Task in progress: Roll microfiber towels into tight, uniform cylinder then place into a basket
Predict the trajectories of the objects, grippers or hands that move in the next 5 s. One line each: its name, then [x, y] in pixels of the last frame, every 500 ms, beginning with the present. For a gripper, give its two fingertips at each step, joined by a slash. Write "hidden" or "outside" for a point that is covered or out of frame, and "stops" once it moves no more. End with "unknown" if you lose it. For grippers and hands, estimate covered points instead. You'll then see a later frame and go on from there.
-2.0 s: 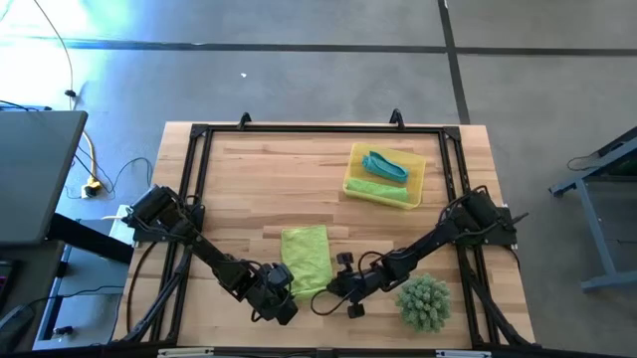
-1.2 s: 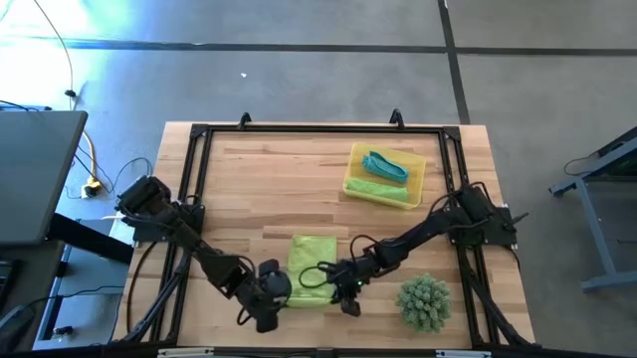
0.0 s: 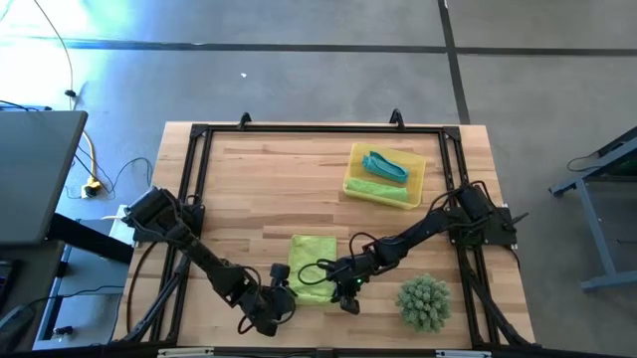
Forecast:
robot's left gripper: [297, 296]/[295, 309] [296, 294]/[296, 303] [295, 297]/[295, 298] [296, 297]/[296, 298] [296, 298]/[297, 300] [293, 298]/[294, 300] [283, 302]/[283, 310] [294, 299]/[293, 310] [296, 285]/[296, 296] [294, 293]/[295, 294] [295, 306]/[295, 306]
robot's right gripper: [334, 299]/[334, 299] [334, 300]/[333, 297] [338, 307]/[333, 300] [336, 294]/[332, 288] [332, 288]/[329, 282] [332, 286]/[332, 286] [333, 293]/[333, 293] [330, 287]/[330, 287] [330, 286]/[330, 286] [329, 279]/[328, 277] [337, 301]/[334, 296]

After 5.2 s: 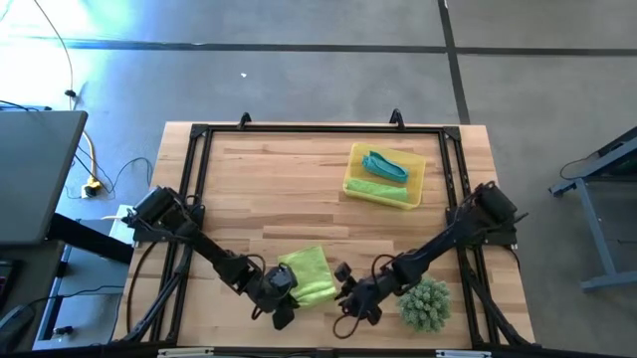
robot's left gripper: [296, 306]/[296, 306] [296, 306]/[296, 306] [296, 306]/[296, 306] [297, 305]/[297, 306] [294, 311]/[293, 318] [293, 307]/[292, 316] [297, 298]/[295, 306] [295, 294]/[295, 302] [295, 292]/[297, 298] [297, 295]/[299, 301] [297, 299]/[299, 306]
robot's right gripper: [337, 304]/[334, 299] [335, 309]/[330, 301] [330, 293]/[326, 285] [332, 295]/[329, 287] [332, 292]/[332, 292] [334, 294]/[334, 294] [333, 293]/[333, 293] [333, 295]/[331, 287] [335, 298]/[330, 291] [331, 291]/[327, 280] [334, 284]/[334, 283]

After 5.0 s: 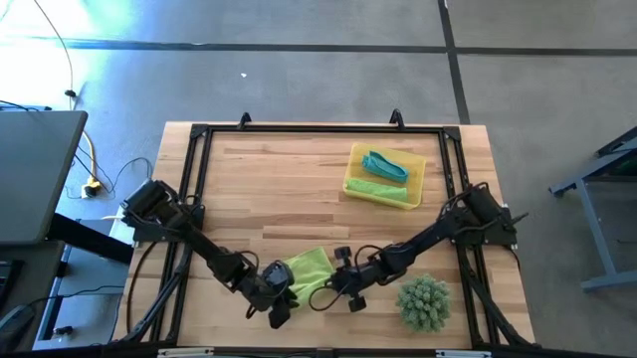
light green microfiber towel: [307, 277] [310, 275] [313, 272] stops
robot's left gripper: [297, 299]/[299, 306] [294, 300]/[294, 309] [302, 295]/[300, 307] [301, 280]/[302, 292] [298, 288]/[301, 294] [301, 292]/[304, 296] [302, 294]/[304, 299] [298, 303]/[299, 310] [302, 293]/[301, 303] [305, 281]/[305, 290] [309, 277]/[308, 286]

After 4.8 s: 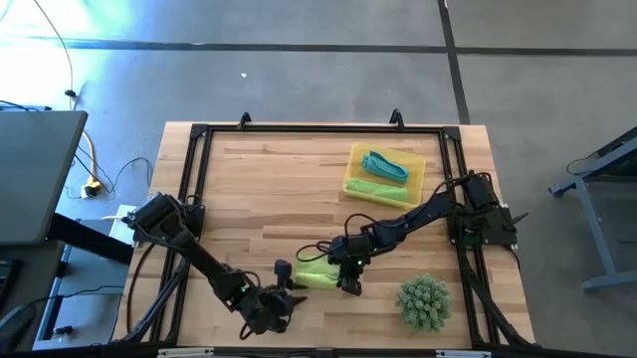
robot's left gripper: [309, 287]/[308, 296] [301, 285]/[301, 294] [300, 287]/[301, 295] [300, 286]/[302, 294] [301, 287]/[303, 295] [301, 288]/[303, 295] [298, 292]/[301, 299] [296, 297]/[297, 306] [307, 286]/[307, 296] [308, 284]/[307, 293] [304, 277]/[305, 286]
robot's right gripper: [339, 286]/[339, 286] [339, 286]/[339, 286] [350, 282]/[346, 275] [342, 293]/[338, 285] [338, 282]/[335, 274] [337, 280]/[334, 272] [339, 278]/[337, 272] [339, 278]/[339, 278] stops

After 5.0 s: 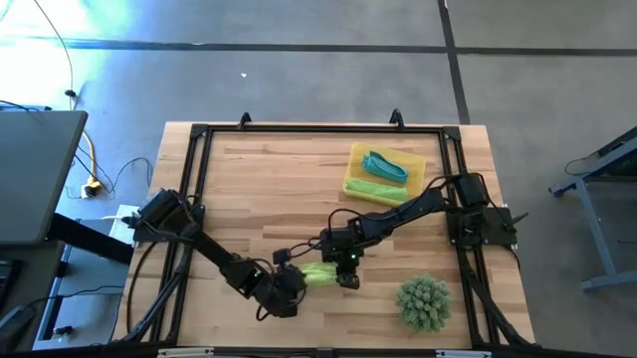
robot's left gripper: [304, 277]/[305, 286] [301, 281]/[303, 289] [301, 282]/[304, 289] [300, 284]/[303, 291] [301, 294]/[301, 304] [308, 282]/[309, 291] [307, 291]/[308, 295] [306, 292]/[307, 295] [307, 290]/[308, 293] [306, 291]/[308, 295] [298, 295]/[299, 304]
robot's right gripper: [339, 280]/[339, 277] [346, 273]/[344, 265] [339, 281]/[335, 271] [338, 278]/[336, 268] [338, 276]/[338, 275] [340, 281]/[340, 280] [341, 282]/[339, 278] [353, 283]/[345, 273] [325, 294]/[319, 283] [324, 290]/[320, 279] [323, 281]/[323, 280]

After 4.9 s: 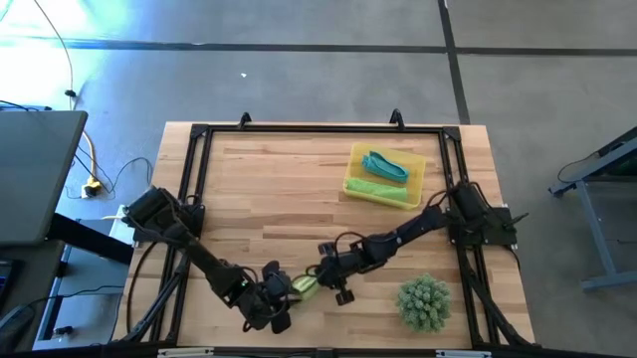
light green microfiber towel: [313, 282] [339, 241] [365, 200] [381, 177] stops
robot's left gripper: [299, 294]/[301, 302] [291, 295]/[292, 302] [291, 280]/[292, 286] [295, 271]/[295, 276] [293, 260]/[294, 265] [293, 262]/[294, 267] [292, 262]/[293, 268] [280, 241]/[281, 246] [247, 200]/[249, 205] [231, 184]/[233, 188] [229, 185]/[232, 188]
robot's right gripper: [324, 282]/[322, 278] [331, 265]/[331, 265] [363, 198]/[363, 198] [380, 165]/[380, 164] [375, 177]/[375, 177] [376, 179]/[376, 179] [376, 184]/[382, 175] [388, 180]/[395, 167] [407, 186]/[416, 175] [408, 184]/[413, 175] [398, 187]/[401, 177]

